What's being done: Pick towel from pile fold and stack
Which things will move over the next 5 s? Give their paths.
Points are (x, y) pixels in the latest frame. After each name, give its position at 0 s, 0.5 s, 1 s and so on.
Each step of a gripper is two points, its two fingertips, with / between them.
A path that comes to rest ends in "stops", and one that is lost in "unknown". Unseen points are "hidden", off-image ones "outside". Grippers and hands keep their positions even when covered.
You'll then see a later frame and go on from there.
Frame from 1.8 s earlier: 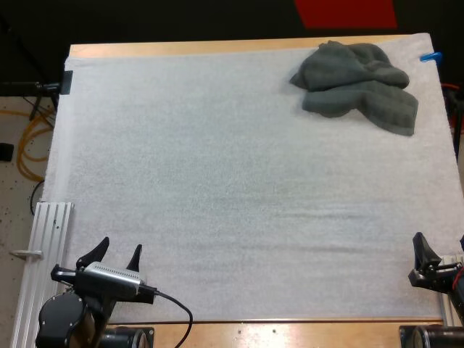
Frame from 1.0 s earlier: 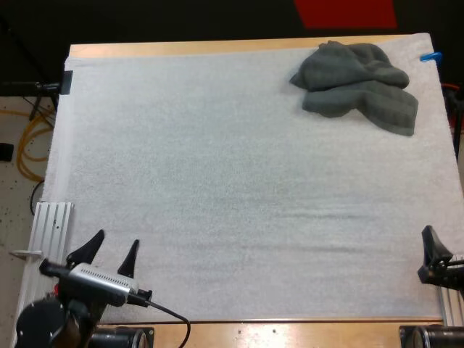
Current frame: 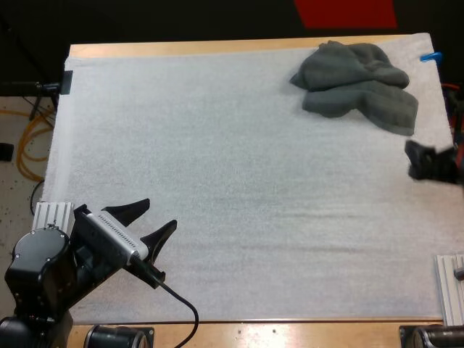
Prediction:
dark gray towel: (365, 100) (365, 100) (365, 100) (365, 101) (383, 93) (388, 96) (332, 139) (273, 192) (250, 207) stops
dark gray towel: (346, 68) (346, 68) (346, 68) (346, 68) (351, 71) (357, 78) (356, 83) stops
robot's left gripper: (149, 206)/(173, 224) (146, 204)/(177, 226) (148, 201)/(179, 222) (148, 201)/(179, 222) (148, 202)/(179, 222) (151, 203)/(180, 224) (151, 203)/(180, 224) (154, 204)/(183, 226) (154, 204)/(183, 226) (155, 214)/(183, 234) (156, 237)/(184, 254)
robot's right gripper: (411, 149)/(460, 129) (389, 97)/(431, 82) (371, 87)/(408, 81) (375, 98)/(397, 97) (395, 67)/(396, 67) (400, 60)/(401, 60) (333, 117)/(334, 117) (255, 169)/(260, 165) (237, 207)/(259, 184) (283, 197)/(309, 178) (280, 240)/(305, 225)

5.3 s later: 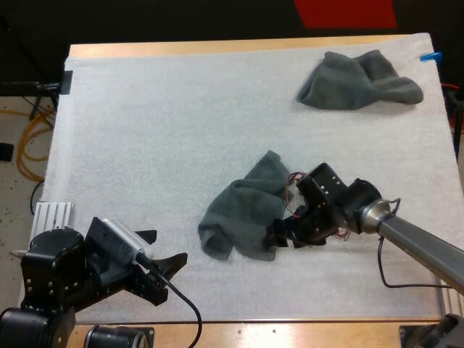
dark gray towel: (247, 209) (247, 209) (246, 207) (251, 209) (271, 216) (283, 222) (288, 225) (291, 226) stops
robot's left gripper: (156, 238)/(184, 255) (156, 238)/(184, 255) (156, 238)/(184, 255) (156, 238)/(184, 255) (156, 237)/(184, 254) (176, 239)/(201, 264) (224, 225)/(245, 252) (245, 233)/(262, 261) (254, 247)/(269, 276) (256, 248)/(272, 274) (262, 259)/(263, 261)
robot's right gripper: (269, 245)/(294, 235) (260, 255)/(283, 252) (258, 250)/(270, 251) (269, 243)/(269, 243) (344, 241)/(344, 241) (367, 253)/(368, 252) (374, 267)/(375, 267) stops

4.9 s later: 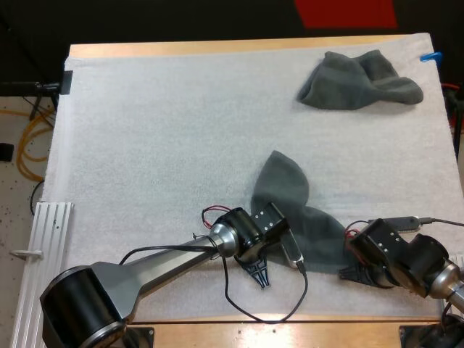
dark gray towel: (291, 228) (293, 228) (290, 211) (285, 201) (273, 217) (263, 219) (260, 210) (260, 199) (258, 194) stops
robot's left gripper: (261, 255)/(266, 263) (267, 255)/(267, 256) (257, 219)/(257, 219) (228, 197)/(228, 197) (222, 226)/(222, 226) (228, 182)/(229, 182) (220, 164)/(220, 164) (217, 147)/(220, 148) (209, 132)/(225, 137) (184, 106)/(203, 114) (148, 166)/(182, 179)
robot's right gripper: (374, 269)/(375, 269) (373, 265)/(373, 265) (360, 198)/(360, 197) (364, 179)/(364, 179) (357, 223)/(358, 223) (322, 170)/(323, 170) (316, 157)/(316, 156) (315, 136)/(315, 136) (299, 129)/(329, 120) (318, 113)/(340, 104) (346, 166)/(385, 148)

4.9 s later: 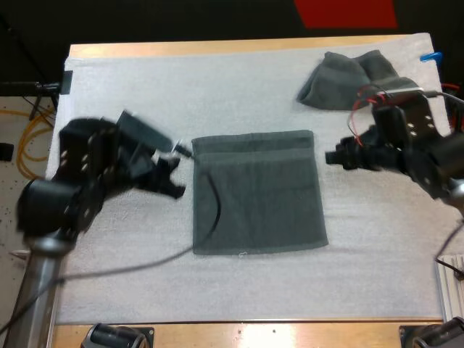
robot's left gripper: (159, 147)/(183, 156) (137, 221)/(172, 230) (156, 242)/(186, 243) (166, 243)/(194, 242) (166, 242)/(194, 241) (173, 232)/(200, 229) (187, 238)/(212, 229) (205, 241)/(227, 231) (218, 243)/(224, 240) (209, 267)/(209, 266) (226, 228)/(226, 228)
robot's right gripper: (342, 149)/(370, 136) (361, 217)/(401, 201) (335, 237)/(369, 233) (313, 228)/(338, 234) (308, 231)/(326, 237) (321, 238)/(322, 238) (321, 238)/(322, 238) (321, 238)/(322, 238) (322, 238)/(322, 238) (334, 246)/(334, 246) (317, 196)/(317, 196)

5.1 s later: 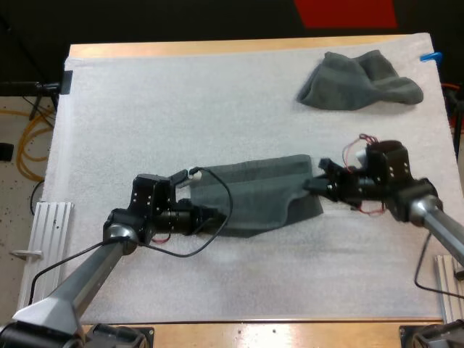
dark gray towel: (254, 197) (253, 194) (252, 191) (252, 189) stops
robot's left gripper: (229, 216)/(229, 216) (208, 190)/(208, 190) (201, 187)/(202, 186) (203, 183)/(205, 182) (202, 163)/(211, 158) (195, 141)/(204, 143) (159, 180)/(185, 183) (137, 211)/(169, 214) stops
robot's right gripper: (311, 183)/(311, 183) (310, 177)/(310, 177) (315, 173)/(315, 173) (313, 171)/(314, 172) (298, 128)/(314, 130) (310, 131)/(332, 127) (337, 149)/(374, 135) (359, 149)/(396, 139) (358, 160)/(386, 159) (315, 168)/(340, 164) (291, 172)/(314, 169)

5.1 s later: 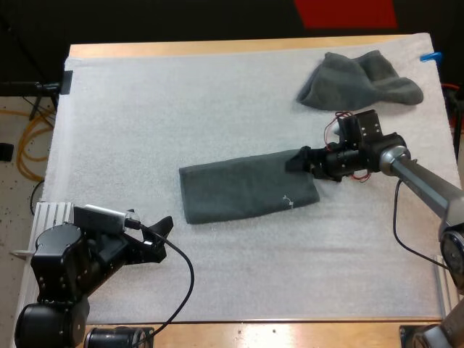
dark gray towel: (249, 187) (249, 188) (262, 189) (276, 191) (290, 192) (297, 193) (291, 193) stops
robot's left gripper: (137, 215)/(169, 217) (137, 215)/(169, 217) (138, 215)/(170, 217) (138, 215)/(170, 218) (142, 219)/(173, 222) (153, 231)/(181, 235) (156, 232)/(183, 237) (156, 232)/(183, 237) (156, 232)/(183, 237) (156, 232)/(183, 237) (157, 227)/(184, 232)
robot's right gripper: (290, 172)/(313, 170) (290, 178)/(304, 177) (315, 186)/(315, 186) (377, 179)/(378, 179) (336, 181)/(337, 181) (291, 193)/(292, 192) (282, 190)/(283, 190) (261, 186)/(285, 181) (241, 198)/(263, 190) (228, 207)/(248, 200) (236, 187)/(257, 170)

